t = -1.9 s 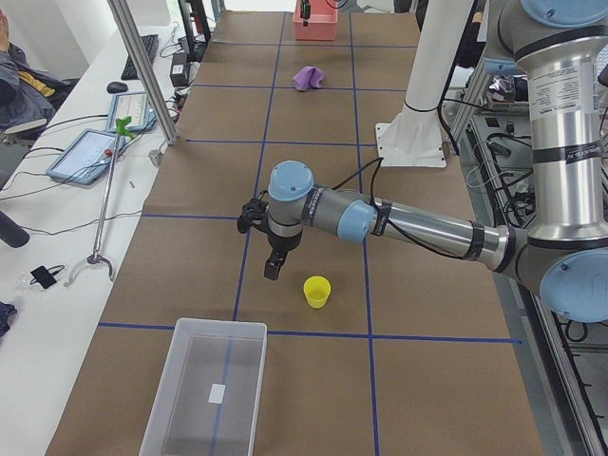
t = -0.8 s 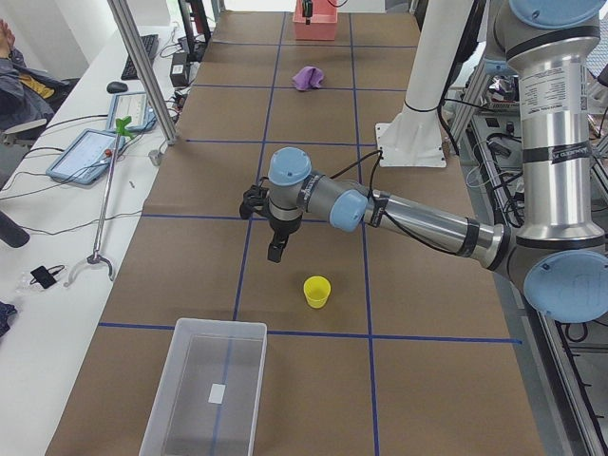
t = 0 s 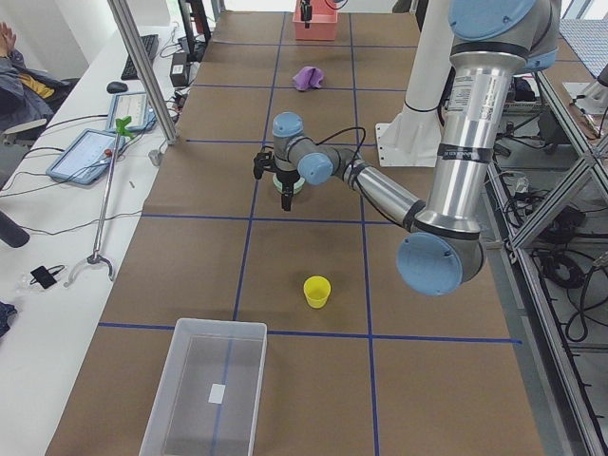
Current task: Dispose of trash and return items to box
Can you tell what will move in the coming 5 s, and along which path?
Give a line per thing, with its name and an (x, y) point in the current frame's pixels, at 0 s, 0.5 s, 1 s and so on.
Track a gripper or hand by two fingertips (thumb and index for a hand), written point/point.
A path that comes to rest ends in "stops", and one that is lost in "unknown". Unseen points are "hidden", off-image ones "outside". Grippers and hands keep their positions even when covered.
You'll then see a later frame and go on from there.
pale green bowl: (289, 182) (289, 182) (289, 182) (288, 178) (288, 172) (280, 172) (257, 198) (242, 275) (227, 351) (221, 391) (216, 429)
purple cloth: (308, 78) (308, 78) (308, 78) (308, 78) (308, 78) (308, 78) (308, 78) (308, 78) (308, 79) (300, 63) (292, 48)
bystander's hand: (14, 36)/(5, 23) (12, 29)/(3, 18) (9, 22)/(2, 13) (10, 19)/(2, 9) (11, 17)/(3, 7) (11, 19)/(3, 7) (8, 26)/(3, 13) stops
robot's left gripper: (286, 211)/(290, 190) (291, 203)/(293, 184) (289, 202)/(291, 185) (291, 198)/(292, 187) (293, 190)/(293, 189) (281, 177)/(281, 176) (258, 207)/(258, 206) (232, 273)/(232, 272) (216, 368)/(216, 367) (207, 438)/(208, 436) (212, 454)/(213, 452)
robot's right gripper: (308, 28)/(304, 22) (308, 30)/(304, 23) (308, 31)/(304, 24) (308, 31)/(304, 24) (308, 32)/(304, 25) (304, 42)/(301, 35) (302, 65)/(302, 58) (308, 77)/(308, 70) (308, 74)/(308, 73) (302, 65)/(302, 64) (292, 30)/(292, 30)

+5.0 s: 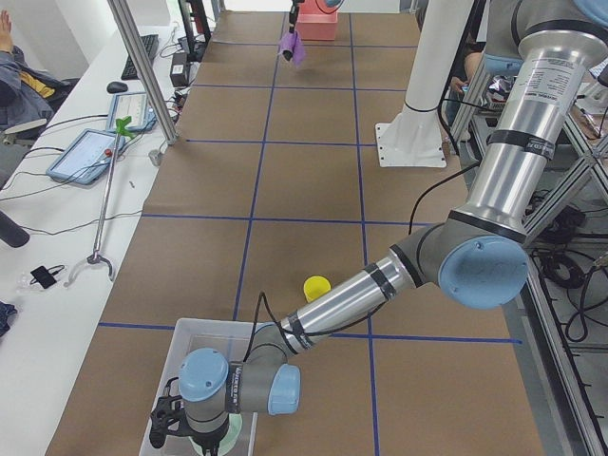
yellow cup: (316, 292) (316, 292) (316, 292) (316, 292) (316, 292) (316, 292) (316, 292) (316, 288) (316, 279) (266, 288) (195, 305)
purple cloth: (292, 48) hidden hidden hidden hidden (348, 21) stops
bystander's hand: (9, 24)/(5, 10) (9, 24)/(4, 10) (9, 24)/(4, 10) (9, 26)/(4, 12) (9, 28)/(3, 14) (8, 30)/(3, 17) (5, 33)/(2, 21) stops
robot's left gripper: (212, 454)/(212, 452) (207, 453)/(209, 429) (184, 356)/(185, 324) (234, 300)/(236, 272) (282, 285)/(280, 258) (303, 279)/(296, 256) (312, 287)/(305, 265) (314, 290)/(308, 274) (312, 275)/(312, 274) (278, 261)/(278, 260) (195, 297)/(195, 296)
robot's right gripper: (292, 31)/(292, 31) (291, 5)/(291, 5) outside outside outside outside outside outside outside (299, 3)/outside (297, 13)/(297, 7)

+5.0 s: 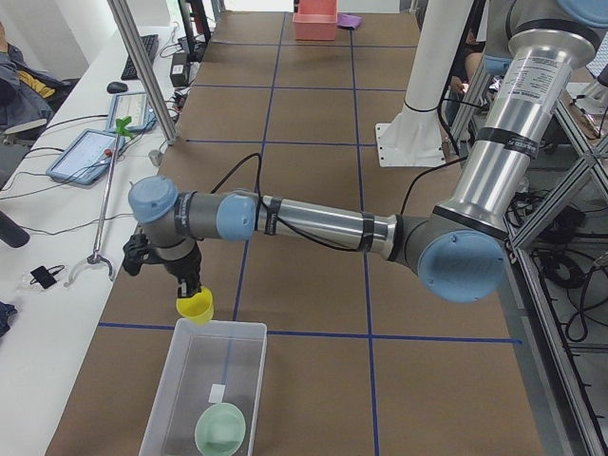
yellow cup: (195, 305) (204, 320) (213, 335) (223, 351) stops
robot's left gripper: (196, 295)/(196, 294) (191, 332)/(191, 331) (215, 331)/(215, 330) (224, 338)/(225, 337) (222, 346)/(223, 336) (210, 354)/(214, 322) (210, 294)/(212, 263) (260, 216)/(262, 190) (274, 206)/(275, 180) stops

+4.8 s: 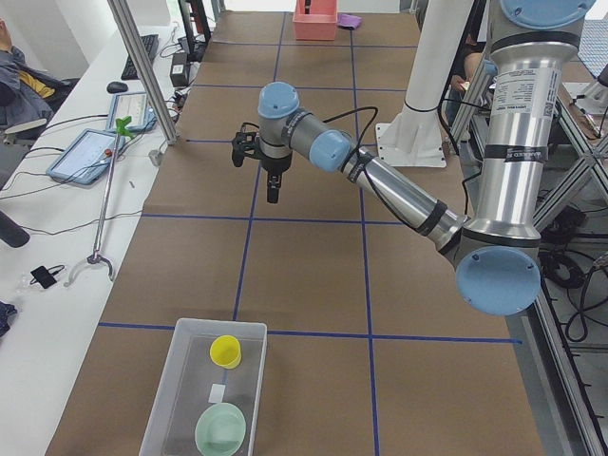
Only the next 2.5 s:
bystander's hand: (8, 33)/(1, 18) (11, 32)/(6, 19) (14, 31)/(12, 20) stops
robot's left gripper: (272, 202)/(275, 176) (274, 203)/(278, 177) (276, 207)/(280, 181) (278, 210)/(282, 183) (287, 223)/(292, 195) (282, 242)/(290, 215)

